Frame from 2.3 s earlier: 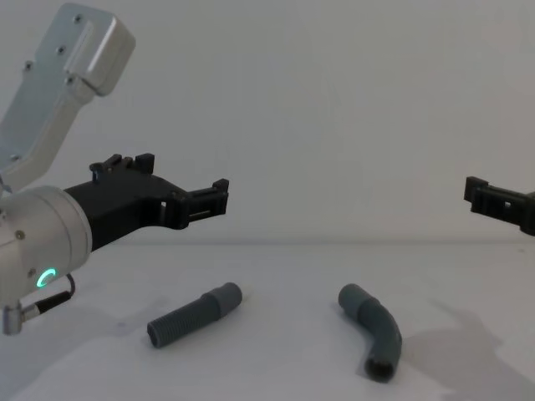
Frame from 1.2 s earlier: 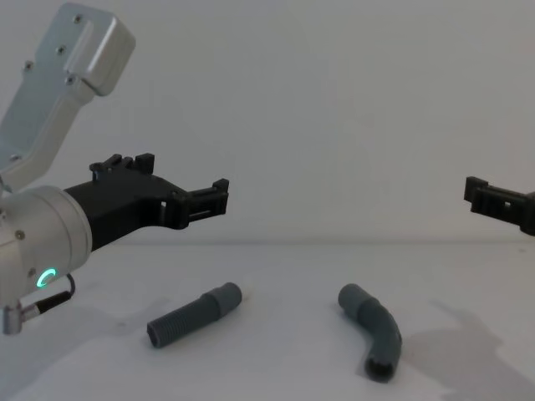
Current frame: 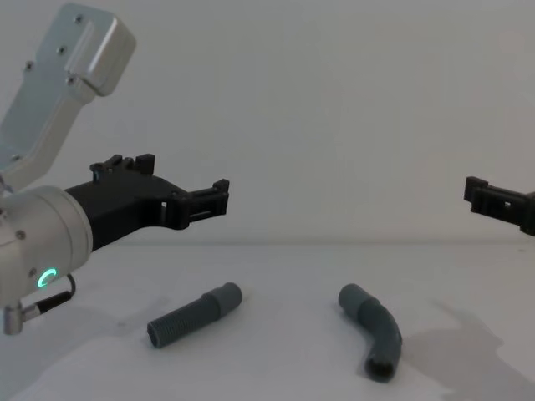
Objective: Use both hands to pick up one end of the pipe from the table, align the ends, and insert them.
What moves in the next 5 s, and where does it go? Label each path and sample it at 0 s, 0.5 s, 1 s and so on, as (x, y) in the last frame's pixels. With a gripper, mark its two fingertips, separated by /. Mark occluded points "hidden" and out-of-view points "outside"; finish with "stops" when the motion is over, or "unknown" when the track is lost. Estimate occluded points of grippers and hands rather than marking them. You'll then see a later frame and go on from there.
robot's left gripper: (154, 161)/(223, 190) (167, 181)/(234, 208) (168, 217)/(231, 246) (168, 235)/(227, 266) (170, 258)/(227, 289) (167, 272)/(222, 302) (170, 282)/(224, 311) (174, 290)/(228, 318) (175, 294)/(228, 320) (177, 297)/(229, 323) (178, 299)/(230, 325)

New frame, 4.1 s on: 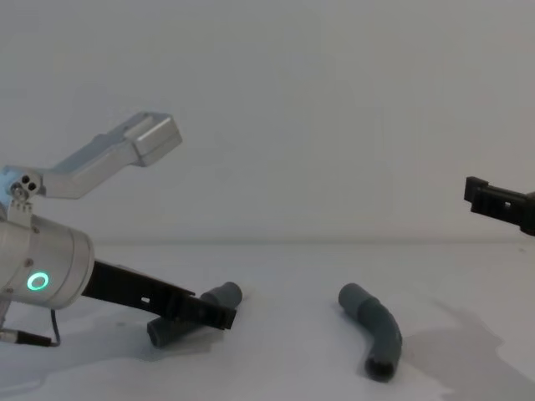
robot's left gripper: (175, 295)/(229, 320) (177, 298)/(230, 323) (178, 299)/(230, 326) (182, 305)/(234, 331) (188, 307)/(237, 331) (191, 308)/(236, 330) (195, 310)/(235, 329) (197, 311)/(233, 328) (199, 313)/(230, 327) (201, 314)/(227, 326) (203, 315)/(224, 325)
robot's right gripper: (470, 181)/outside (470, 181)/outside (470, 181)/outside (470, 181)/outside (470, 181)/outside (470, 181)/outside (470, 181)/outside (442, 175)/(518, 165) (413, 192)/(489, 186) (395, 233)/(473, 226) (380, 269)/(457, 257)

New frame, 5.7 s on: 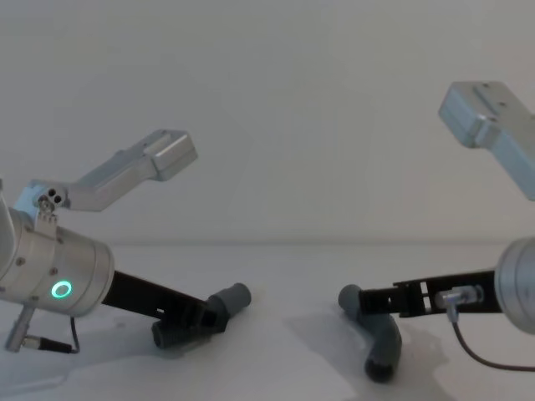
gray hose with white connector: (206, 316) (206, 316) (206, 316) (206, 316) (206, 316) (206, 316) (206, 316) (206, 316) (211, 306) (234, 259) (258, 213)
curved gray hose: (377, 329) (377, 329) (377, 329) (377, 329) (377, 329) (377, 329) (379, 329) (386, 328) (388, 319) (388, 271) (390, 234)
robot's left gripper: (205, 315)/(221, 324) (205, 315)/(221, 324) (205, 315)/(221, 324) (204, 316)/(221, 324) (205, 315)/(221, 324) (205, 315)/(221, 324) (204, 315)/(221, 324) (205, 315)/(221, 324) (207, 314)/(223, 322) (231, 266)/(247, 276) (256, 212)/(271, 226)
robot's right gripper: (364, 295)/(440, 280) (353, 307)/(427, 291) (348, 314)/(423, 299) (346, 316)/(421, 303) (349, 318)/(423, 306) (348, 326)/(423, 313) (359, 327)/(408, 318) (377, 324)/(392, 322) (379, 322)/(391, 320) (379, 270)/(391, 269) (378, 228)/(389, 226)

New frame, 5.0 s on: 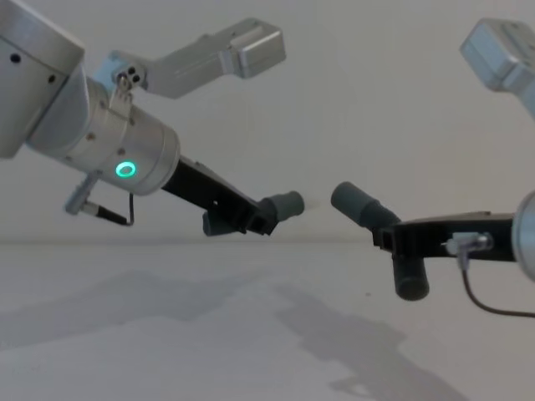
gray hose with white connector: (258, 213) (256, 210) (245, 223) (232, 240) (214, 253) (196, 266) (186, 277) (186, 283) (192, 287) (196, 290) (198, 292)
curved gray hose: (390, 234) (397, 235) (411, 251) (428, 271) (431, 301) (434, 332) (415, 333) (402, 329) (394, 330) (387, 326) (388, 327)
robot's left gripper: (256, 212)/(271, 226) (253, 208)/(265, 222) (247, 217)/(257, 232) (227, 244)/(232, 259) (201, 267)/(201, 283) (194, 270)/(190, 286) (186, 281)/(180, 296) (186, 287)/(179, 302) (192, 290)/(184, 304) (195, 293)/(186, 308) (198, 294)/(189, 309)
robot's right gripper: (378, 228)/(389, 226) (384, 227)/(393, 223) (400, 244)/(406, 238) (421, 270)/(423, 262) (433, 305)/(433, 294) (424, 331)/(423, 319) (406, 332)/(406, 319) (393, 327)/(393, 315) (385, 328)/(385, 316) (378, 325)/(379, 313) (377, 327)/(378, 315)

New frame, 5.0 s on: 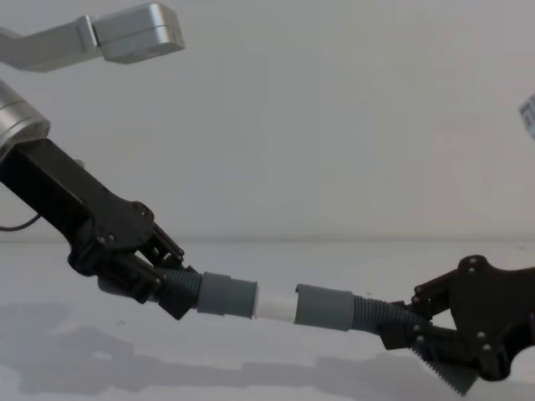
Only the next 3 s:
gray hose with white connector: (198, 292) (197, 292) (200, 294) (210, 296) (216, 307) (217, 310) (218, 312)
curved gray hose: (388, 327) (391, 330) (400, 334) stops
robot's left gripper: (198, 294)/(189, 309) (196, 296)/(188, 310) (199, 298)/(190, 312) (209, 299)/(200, 314) (215, 310)/(207, 325) (216, 316)/(208, 331) (216, 317)/(208, 332)
robot's right gripper: (377, 327)/(378, 315) (383, 329)/(383, 316) (390, 334)/(390, 321) stops

